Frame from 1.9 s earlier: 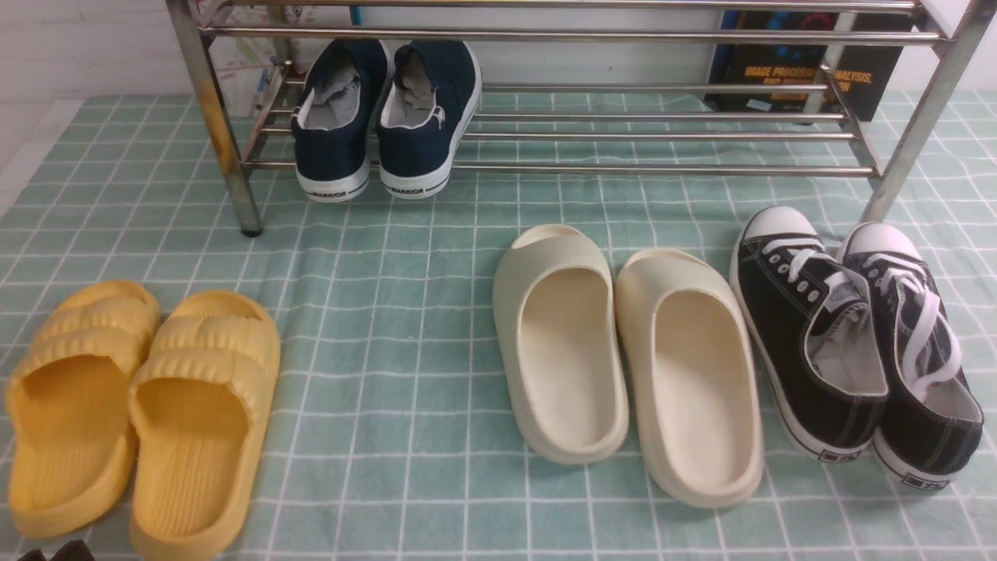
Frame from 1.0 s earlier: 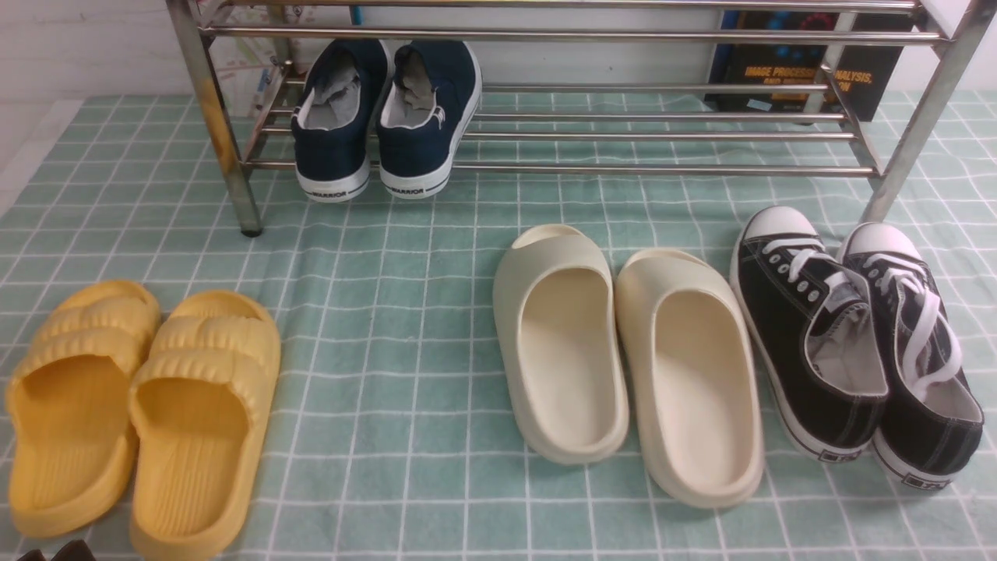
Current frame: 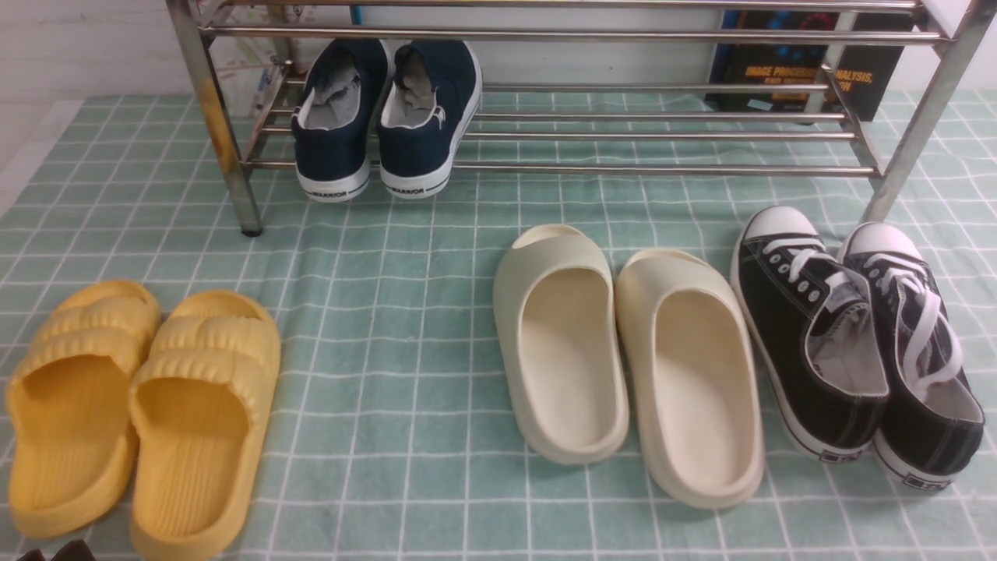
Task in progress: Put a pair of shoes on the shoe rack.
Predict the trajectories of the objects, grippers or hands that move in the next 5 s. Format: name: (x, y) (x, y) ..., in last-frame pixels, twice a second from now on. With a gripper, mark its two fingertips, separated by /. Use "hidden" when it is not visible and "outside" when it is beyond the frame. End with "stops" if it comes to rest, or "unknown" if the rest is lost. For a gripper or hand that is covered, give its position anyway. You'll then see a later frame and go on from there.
black canvas sneaker: (808, 332) (808, 332) (808, 332) (808, 335) (797, 288) (786, 242) (761, 194) (717, 152) (695, 136) stops
robot's right gripper: outside (925, 342)/(927, 341) (803, 383)/(855, 361) (798, 432)/(828, 420) (868, 374)/(872, 373) (802, 307)/(806, 305) (743, 251)/(746, 250) (679, 205)/(681, 204) (673, 186)/(676, 185) (677, 190)/(693, 183) (671, 158)/(708, 146)

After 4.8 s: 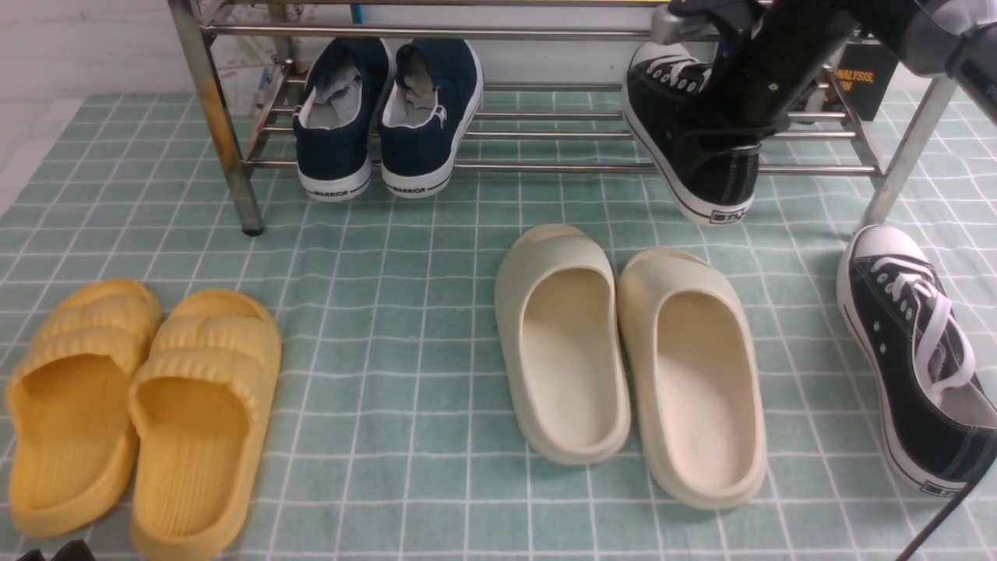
black canvas sneaker: (690, 132) (690, 132) (690, 132) (690, 132) (688, 132) (684, 132) (680, 131) (679, 131) (668, 130) stops
robot's right gripper: (676, 170)/(713, 157) (686, 130)/(719, 121) (763, 196)/(773, 192) (730, 239)/(730, 239) (696, 200)/(696, 200) (721, 197)/(722, 197) (720, 194)/(722, 193) (725, 173)/(727, 173) (674, 200)/(677, 199) (682, 210)/(685, 209) (631, 212)/(634, 211)

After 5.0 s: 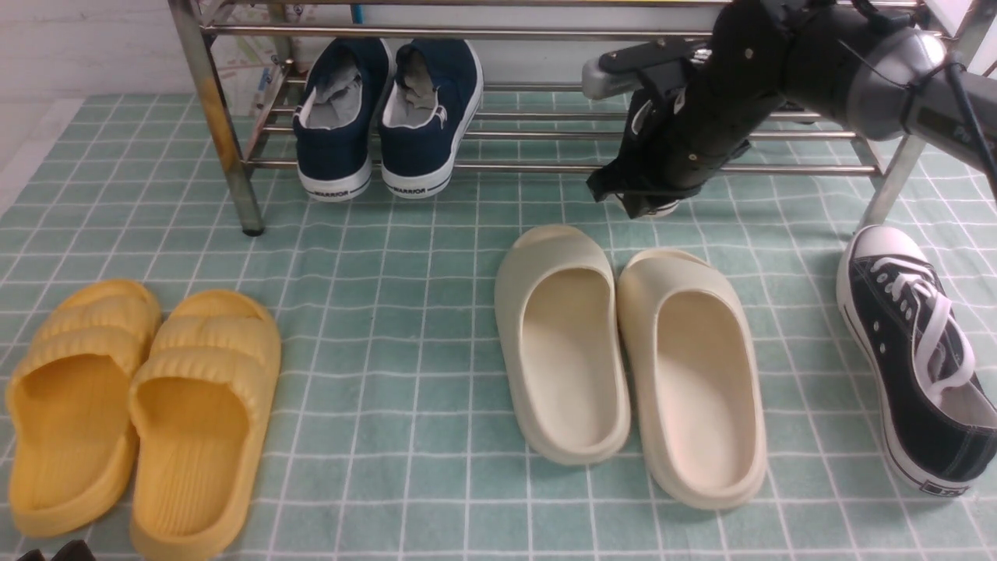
black canvas sneaker: (919, 360) (919, 360) (919, 360) (919, 360) (919, 360) (928, 337) (943, 298) (883, 225) (810, 154) (767, 129) (757, 120)
robot's right gripper: (631, 212)/(634, 211) (666, 207)/(670, 205) (663, 190)/(710, 174) (767, 197)/(816, 176) (919, 393)/(972, 384) (890, 429)/(931, 421) (933, 393)/(936, 392) (865, 285)/(868, 284) (787, 212)/(790, 211) (738, 167)/(741, 167) (731, 155)/(737, 154)

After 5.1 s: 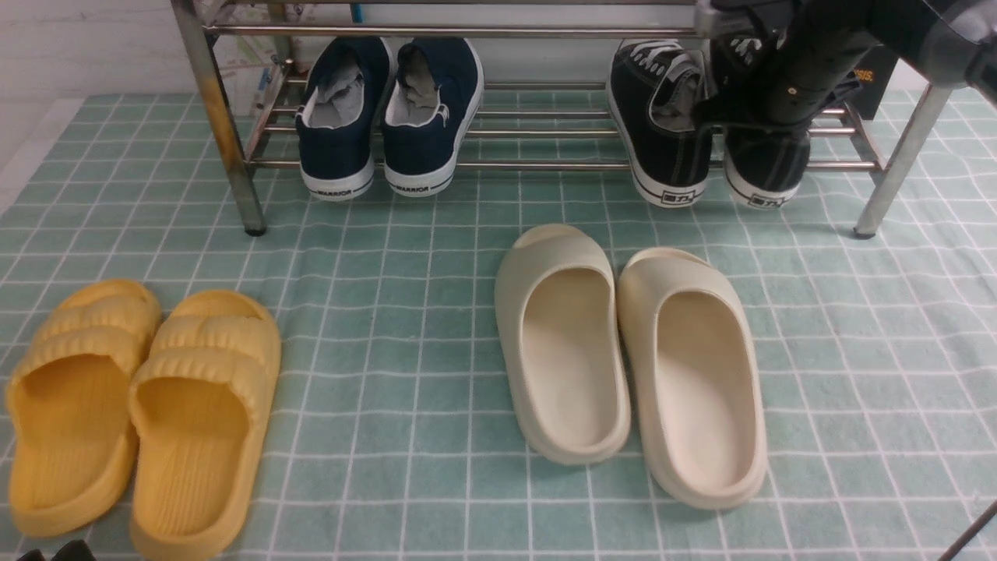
robot's right gripper: (727, 148)/(741, 145) (719, 135)/(769, 125) (786, 152)/(810, 146) (992, 108)/outside outside outside outside outside stops

